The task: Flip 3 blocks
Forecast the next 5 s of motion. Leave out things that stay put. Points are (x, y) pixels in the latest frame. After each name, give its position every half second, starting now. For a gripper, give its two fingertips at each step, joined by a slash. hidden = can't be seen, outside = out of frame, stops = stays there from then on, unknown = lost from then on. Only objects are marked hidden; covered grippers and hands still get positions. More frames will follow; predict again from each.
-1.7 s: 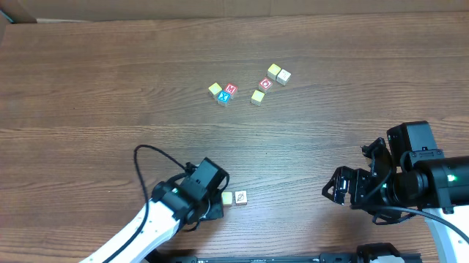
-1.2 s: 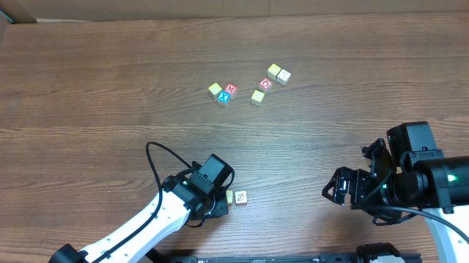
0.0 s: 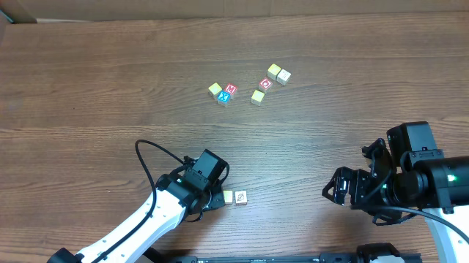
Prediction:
robot's left gripper: (209, 199)/(212, 198) (210, 202)/(213, 201) (206, 203)/(216, 201) (205, 202)/(213, 200) (200, 199)/(200, 199) (195, 210)/(195, 210) (200, 206)/(200, 206) (202, 202)/(202, 202) (197, 199)/(197, 199) (199, 198)/(199, 198) (202, 196)/(202, 196)

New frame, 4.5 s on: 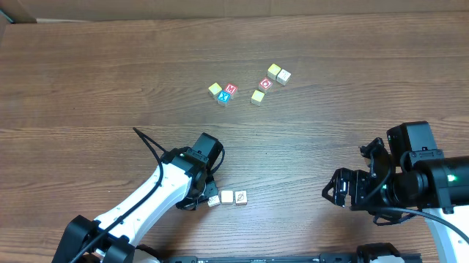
robot's right gripper: (324, 195)/(361, 206) (324, 195)/(361, 205) (324, 195)/(361, 206) (324, 195)/(361, 206) (324, 195)/(361, 206) (320, 192)/(356, 201) (296, 197)/(300, 198) (271, 205)/(271, 205) (267, 208)/(267, 208) (252, 188)/(252, 188) (251, 195)/(251, 195)

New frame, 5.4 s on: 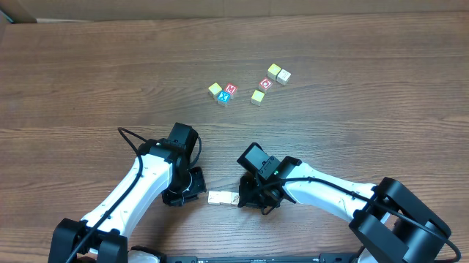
pale wooden block: (214, 197) (214, 198) (215, 198) (215, 198) (215, 198) (216, 197) (216, 190) (216, 185) (216, 183) stops
pale block with yellow face: (226, 198) (226, 198) (226, 198) (226, 198) (226, 198) (227, 198) (227, 193) (226, 190) stops
robot's left gripper: (194, 198)/(194, 198) (197, 199)/(197, 199) (205, 197)/(205, 197) (204, 201)/(204, 201) (206, 203)/(206, 203) (207, 200)/(207, 200) (206, 194)/(206, 194) (207, 186)/(207, 186) (209, 183)/(209, 183) (212, 179)/(212, 179) (213, 177)/(214, 177)

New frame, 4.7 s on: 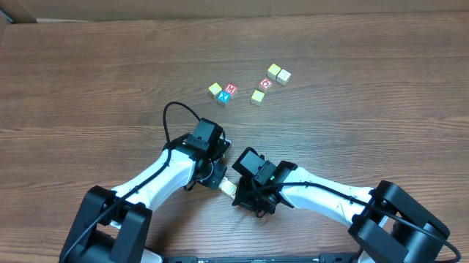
pale block with leaf drawing: (237, 194) (237, 194) (237, 195) (237, 195) (237, 195) (236, 195) (234, 196) (233, 196) (233, 197) (231, 199) (228, 201)
robot's left gripper: (213, 178)/(213, 178) (214, 176)/(214, 176) (216, 174)/(216, 174) (216, 174)/(216, 174) (217, 173)/(217, 173) (218, 172)/(218, 172) (219, 170)/(219, 170) stops
robot's right gripper: (243, 205)/(243, 205) (243, 206)/(243, 206) (244, 207)/(244, 207) (244, 203)/(244, 203) (244, 203)/(244, 203) (243, 203)/(243, 203) (242, 203)/(242, 203) (239, 207)/(239, 207) (237, 208)/(237, 208) (236, 209)/(236, 209) (231, 213)/(231, 213)

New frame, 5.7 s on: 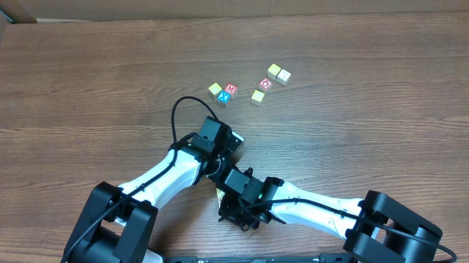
robot's left gripper: (223, 170)/(223, 170) (224, 170)/(224, 170) (225, 170)/(225, 170) (225, 169)/(225, 169) (227, 169)/(227, 169) (227, 168)/(227, 168) (227, 168)/(227, 168) (227, 168)/(227, 168) (227, 167)/(227, 167) (212, 157)/(212, 157) (203, 156)/(203, 156)
robot's right gripper: (227, 216)/(227, 216) (227, 216)/(227, 216) (226, 217)/(226, 217) (226, 217)/(226, 217) (225, 216)/(225, 216) (225, 216)/(225, 216) (226, 218)/(226, 218) (227, 224)/(227, 224) (228, 225)/(228, 225) (233, 219)/(233, 219) (246, 189)/(246, 189)

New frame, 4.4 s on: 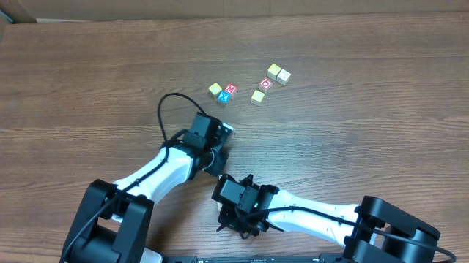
robot's left gripper: (215, 159)/(216, 159) (203, 156)/(203, 156) (203, 156)/(203, 156) (203, 156)/(203, 156) (202, 156)/(202, 156) (202, 156)/(202, 156) (201, 158)/(201, 158) (195, 128)/(195, 128) (141, 136)/(141, 136) (114, 220)/(114, 220) (90, 226)/(142, 230)
robot's right gripper: (230, 222)/(230, 222) (243, 196)/(244, 196) (242, 178)/(242, 178) (235, 179)/(235, 179) (232, 181)/(232, 181) (231, 181)/(231, 181) (237, 179)/(237, 179) (280, 165)/(281, 165) (289, 138)/(327, 146) (318, 138)/(364, 145) (354, 181)/(402, 188)

